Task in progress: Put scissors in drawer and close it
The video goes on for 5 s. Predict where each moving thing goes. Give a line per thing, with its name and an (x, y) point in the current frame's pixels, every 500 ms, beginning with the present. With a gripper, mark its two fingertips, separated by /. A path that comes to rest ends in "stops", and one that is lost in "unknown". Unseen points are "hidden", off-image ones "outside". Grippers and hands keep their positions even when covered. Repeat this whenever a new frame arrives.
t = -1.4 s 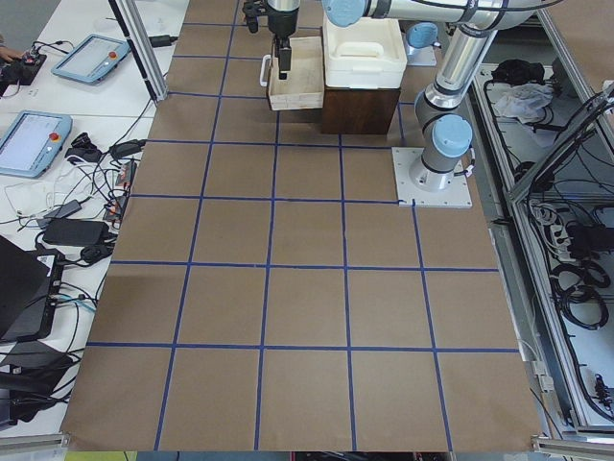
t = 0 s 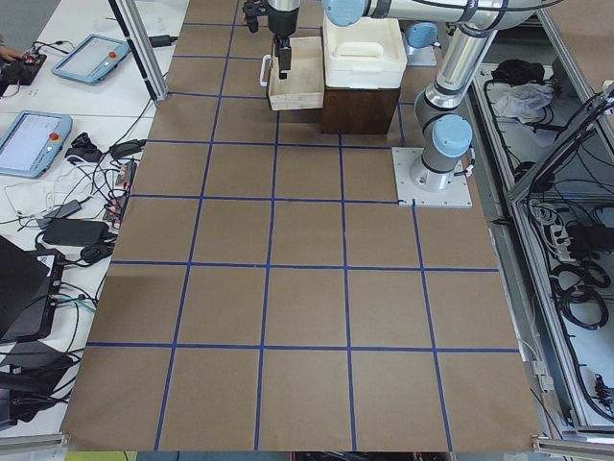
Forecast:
robot's right gripper: outside outside outside outside outside outside outside outside (263, 7)/outside (258, 10)/(242, 3) (258, 11)/(242, 4)

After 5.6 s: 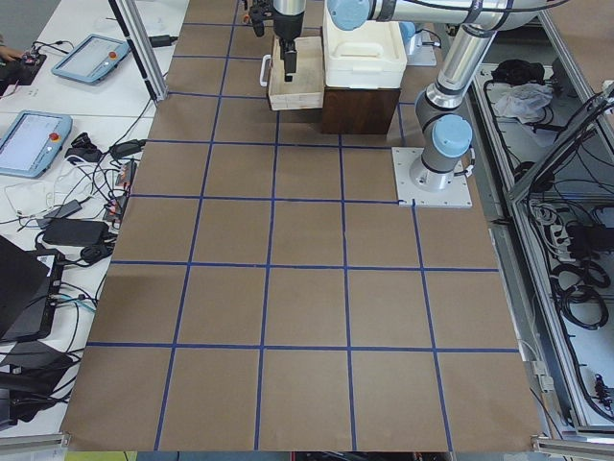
orange-handled scissors: (249, 15) (249, 15) (249, 15) (249, 12) (248, 10) (254, 19) (263, 36) (273, 53) (284, 62) (294, 65) (297, 70)
robot's right gripper: (260, 14)/(245, 8) (258, 14)/(250, 11) (255, 10)/(250, 8) (249, 7)/(243, 5) (249, 2)/(243, 0) (254, 22)/(247, 20) (266, 41)/(258, 40) (278, 54)/(271, 53) (289, 62)/(282, 61) (296, 64)/(289, 64) (302, 68)/(295, 68)

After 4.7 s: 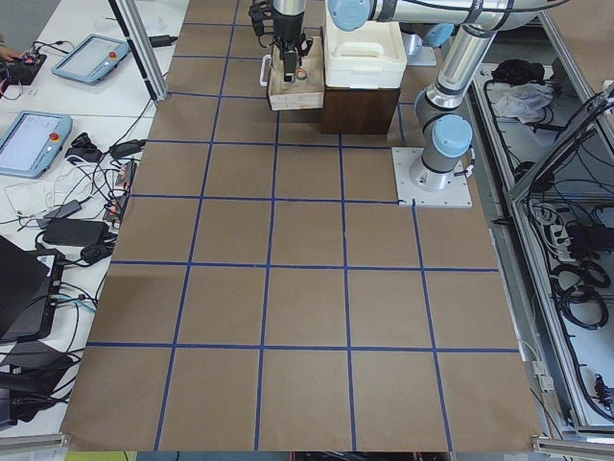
robot's left gripper: (287, 82)/(283, 62) (288, 82)/(284, 62) (288, 82)/(283, 62) (282, 81)/(277, 61) (262, 82)/(257, 61) (241, 86)/(239, 66) (235, 85)/(234, 66) (240, 90)/(240, 72) (243, 97)/(244, 79) (249, 100)/(250, 83) (255, 100)/(255, 82)
robot's right gripper: (299, 66)/(292, 65) (303, 68)/(296, 68) (305, 69)/(294, 69) (303, 55)/(282, 50) (278, 32)/(268, 19) (265, 5)/outside outside outside outside outside outside

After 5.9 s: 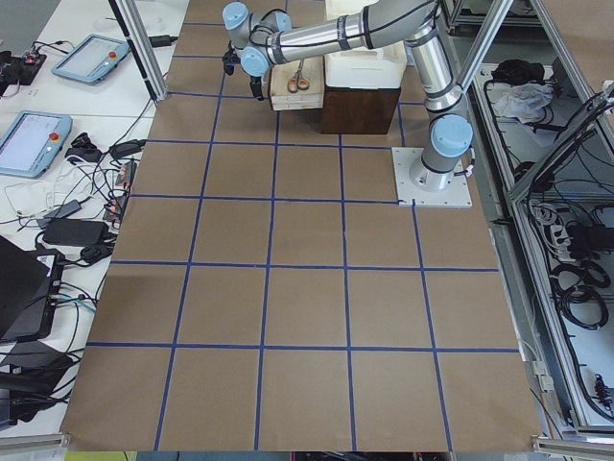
orange-handled scissors: (298, 77) (300, 76) (302, 76) (303, 76) (303, 76) (303, 76) (305, 76) (308, 76) (312, 76) (318, 76) (323, 76)
wooden drawer with white handle: (297, 73) (299, 73) (301, 73) (302, 73) (302, 73) (302, 73) (304, 73) (307, 73) (312, 73) (318, 73) (323, 73)
robot's left gripper: (261, 100)/(262, 82) (264, 99)/(264, 81) (266, 97)/(266, 80) (260, 95)/(260, 77) (258, 94)/(258, 77) (262, 95)/(262, 77) (266, 92)/(266, 75) (270, 91)/(270, 74) (276, 89)/(277, 72) (282, 89)/(282, 72) (288, 90)/(288, 74)

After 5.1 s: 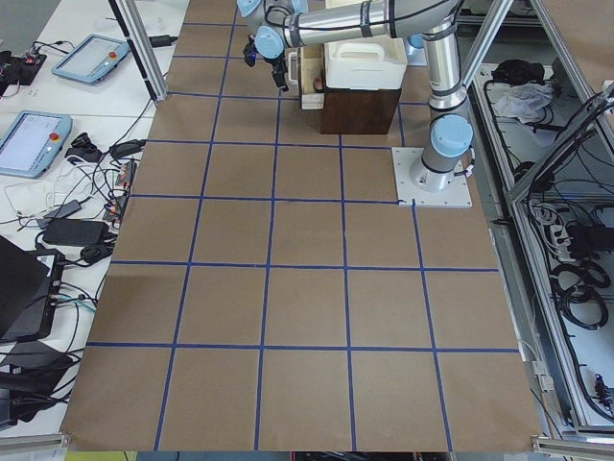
wooden drawer with white handle: (324, 73) (332, 73) (338, 73) (343, 73) stops
robot's left gripper: (289, 90)/(288, 74) (294, 90)/(294, 73) (301, 92)/(300, 76) (305, 93)/(305, 77) (309, 93)/(308, 77) (311, 94)/(310, 78) (314, 94)/(313, 78) (310, 92)/(309, 76) (289, 87)/(289, 71) (273, 76)/(271, 58) (283, 62)/(281, 43)

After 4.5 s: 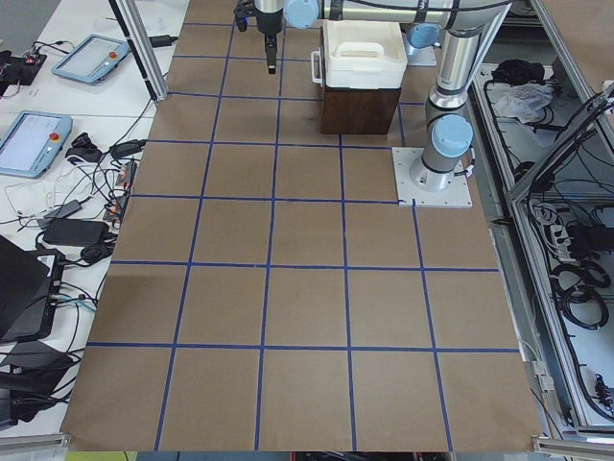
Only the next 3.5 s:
robot's left gripper: (272, 75)/(271, 57) (284, 62)/(281, 43) (287, 67)/(285, 49) stops

